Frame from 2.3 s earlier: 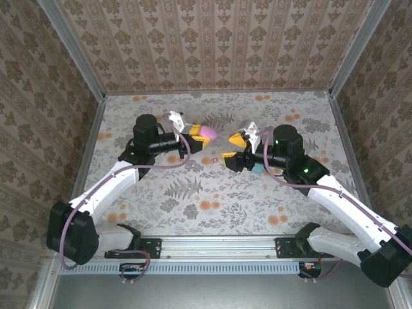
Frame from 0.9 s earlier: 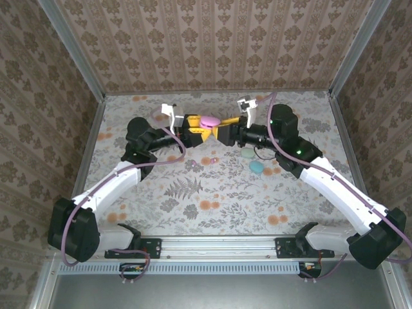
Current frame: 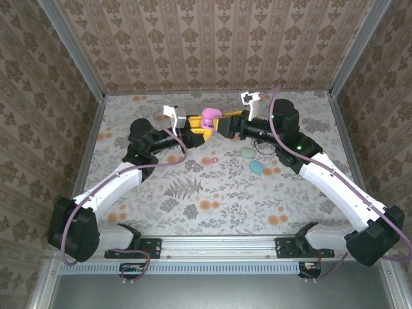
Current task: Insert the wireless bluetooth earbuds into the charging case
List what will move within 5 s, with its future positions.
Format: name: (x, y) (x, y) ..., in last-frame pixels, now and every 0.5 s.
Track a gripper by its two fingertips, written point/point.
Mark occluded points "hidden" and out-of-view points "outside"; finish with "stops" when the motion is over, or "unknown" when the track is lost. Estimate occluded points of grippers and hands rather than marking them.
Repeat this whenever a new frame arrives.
pink charging case: (210, 118) (193, 113) (178, 111) (177, 113) stops
robot's left gripper: (209, 123)/(211, 130) (188, 115)/(193, 121) (175, 115)/(181, 121) (175, 117)/(181, 123) stops
robot's right gripper: (215, 120)/(224, 116) (234, 120)/(242, 121) (208, 144)/(215, 144) (206, 154)/(212, 154) (210, 163)/(216, 162) (210, 165)/(216, 165) (209, 159)/(216, 159) (208, 161)/(214, 161) (204, 165)/(210, 165) (204, 171)/(209, 171) (202, 162)/(210, 160)

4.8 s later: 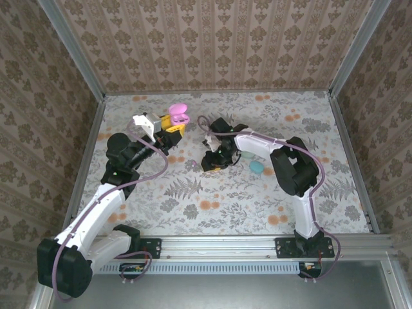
pink earbud: hidden (208, 170) hidden hidden hidden hidden hidden hidden hidden hidden (218, 180)
robot's right gripper: (205, 171)/(211, 170) (201, 166)/(208, 164) (205, 176)/(212, 174) (205, 176)/(212, 174) (207, 174)/(211, 173) (213, 171)/(217, 170) (212, 169)/(216, 168) (210, 169)/(216, 167) (207, 171)/(214, 169) (210, 172)/(214, 172) (216, 177)/(221, 178)

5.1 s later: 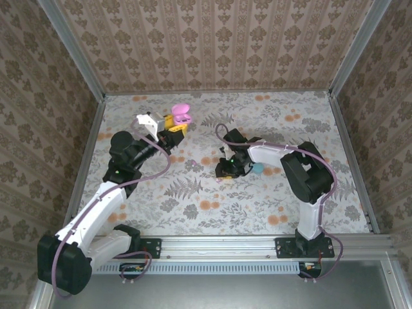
pink charging case: (182, 115) (182, 114) (182, 114) (182, 114) (177, 112) (169, 109) stops
pink earbud: (218, 180) (219, 180) (219, 180) (226, 182) (230, 183) hidden hidden hidden hidden (231, 173) (231, 173)
robot's left gripper: (179, 119)/(185, 124) (180, 119)/(185, 124) (180, 119)/(185, 124) (180, 119)/(185, 124) (178, 117)/(184, 122) (164, 113)/(171, 117) stops
robot's right gripper: (218, 177)/(224, 177) (218, 174)/(226, 174) (218, 177)/(223, 176) (223, 181)/(226, 181) (233, 174)/(238, 173) (229, 184)/(233, 181) (232, 173)/(242, 171) (228, 176)/(238, 178) (225, 172)/(233, 174) (229, 172)/(236, 173) (227, 169)/(233, 170)

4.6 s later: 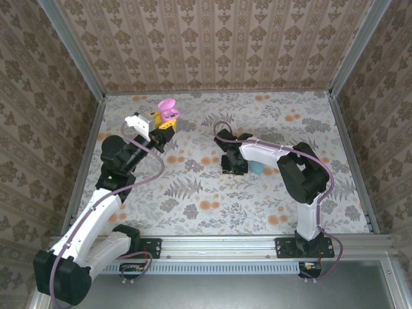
pink charging case: (168, 110) (168, 110) (168, 110) (169, 110) (169, 110) (171, 111) (176, 114) (182, 117) (191, 120) (200, 123) (201, 123)
pink earbud: (231, 173) (231, 173) (231, 173) (231, 174) (232, 174) (230, 170) (222, 158) (215, 146) (210, 135) (208, 128) (207, 128)
robot's left gripper: (166, 114)/(173, 119) (166, 114)/(173, 119) (166, 114)/(173, 119) (167, 114)/(173, 119) (167, 114)/(173, 119) (167, 115)/(174, 119) (170, 115)/(176, 120) (173, 117)/(179, 122) (193, 127)/(197, 133) (197, 126)/(200, 133) (201, 128)/(203, 135)
robot's right gripper: (228, 172)/(236, 173) (227, 169)/(233, 170) (228, 171)/(234, 171) (228, 172)/(234, 171) (229, 174)/(234, 173) (230, 174)/(234, 173) (214, 151)/(216, 153) (207, 141)/(208, 144) (215, 122)/(216, 123) (209, 124)/(211, 124) (205, 125)/(207, 125)

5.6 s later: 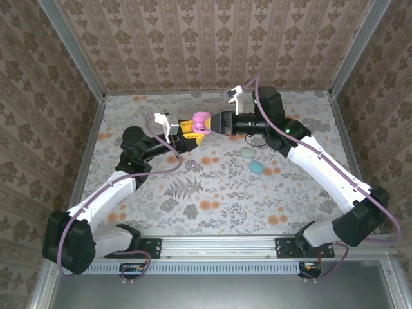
pink charging case: (202, 123) (202, 123) (202, 123) (195, 117) (178, 112) (168, 112) (168, 114) (168, 114) (170, 114) (179, 118) (200, 130)
pink earbud: (206, 128) (206, 128) (205, 128) (200, 122) (184, 117) (174, 116) (174, 118) (174, 118) (175, 118) (184, 122) (203, 134)
pink earbud: (194, 162) (194, 162) (194, 162) (194, 162) (194, 162) (194, 162) (194, 162) (194, 163) (198, 165) (202, 167) hidden
robot's left gripper: (200, 127)/(203, 134) (200, 126)/(203, 133) (200, 126)/(203, 133) (199, 125)/(202, 132) (171, 114)/(177, 120) (166, 118)/(172, 123) (166, 118)/(172, 123) (166, 118)/(172, 123) (167, 118)/(173, 123) (174, 120)/(180, 125) (200, 134)/(204, 140)
robot's right gripper: (205, 123)/(208, 123) (204, 123)/(207, 123) (205, 122)/(209, 123) (207, 121)/(213, 122) (217, 126)/(224, 128) (192, 155)/(199, 156) (192, 161)/(199, 161) (191, 163)/(196, 163) (192, 162)/(196, 162) (212, 158)/(217, 158) (225, 136)/(229, 137)

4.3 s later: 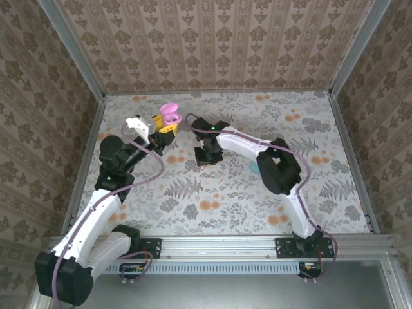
pink charging case: (171, 114) (192, 125) (205, 132) (206, 132) hidden hidden hidden (211, 132) (213, 129) (212, 125) (210, 123)
pink earbud: (176, 118) (196, 129) (207, 136) hidden hidden hidden hidden (215, 136) (217, 135) hidden hidden
pink earbud: (202, 167) hidden hidden hidden hidden hidden hidden (207, 135) (209, 134) hidden hidden
robot's left gripper: (169, 118)/(175, 123) (192, 129)/(197, 135) (204, 136)/(208, 142) (204, 135)/(208, 141) (204, 135)/(208, 141) (204, 135)/(208, 141) (204, 135)/(208, 141) (210, 134)/(213, 142) (210, 130)/(213, 137) (211, 125)/(214, 132) (209, 120)/(213, 128)
robot's right gripper: (202, 164)/(206, 164) (225, 142)/(230, 142) (215, 133)/(220, 133) (206, 133)/(211, 133) (203, 133)/(208, 133) (202, 133)/(209, 133) (207, 132)/(217, 133) (230, 111)/(239, 115) (213, 116)/(221, 120) (212, 121)/(217, 128) (211, 120)/(213, 124)

